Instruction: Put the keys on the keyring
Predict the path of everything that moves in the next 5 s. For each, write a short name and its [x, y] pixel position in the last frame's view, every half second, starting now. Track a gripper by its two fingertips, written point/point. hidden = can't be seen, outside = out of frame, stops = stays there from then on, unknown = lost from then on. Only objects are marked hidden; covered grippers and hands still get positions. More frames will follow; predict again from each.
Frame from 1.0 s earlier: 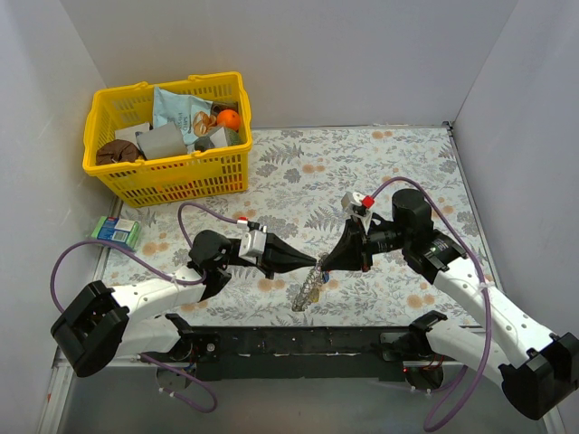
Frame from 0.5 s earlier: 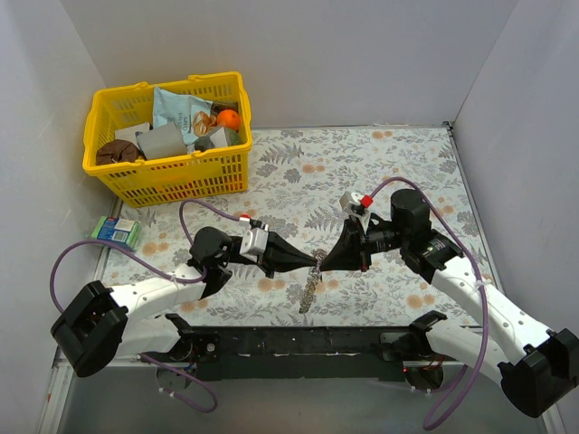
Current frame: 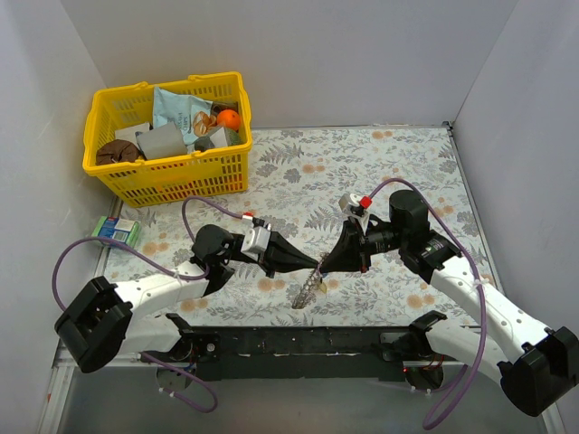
metal disc with keyrings: [310, 283] [311, 284] [311, 283] [308, 278] [307, 279] [305, 282] [305, 291] [303, 297] [312, 289] stops
key with red tag: hidden hidden hidden [320, 260] [319, 261] [318, 266] [318, 273] hidden [321, 257] stops
key with blue tag: [323, 277] hidden hidden hidden hidden hidden hidden [300, 288] stops
robot's left gripper: [319, 263]/[318, 265] [320, 265]/[320, 267] [320, 262]/[319, 264] [314, 259]/[314, 261] [313, 258]/[313, 261] [310, 263]/[310, 265] [314, 269]/[314, 271] [323, 270]/[323, 272] [328, 249]/[329, 269] [325, 217]/[334, 248] [310, 213]/[334, 228]
robot's right gripper: [319, 268]/[319, 268] [319, 268]/[319, 268] [320, 267]/[320, 266] [323, 275]/[322, 255] [322, 275]/[323, 252] [321, 273]/[323, 249] [320, 271]/[324, 248] [323, 271]/[328, 248] [323, 270]/[328, 247] [322, 269]/[328, 246] [321, 251]/[332, 228]

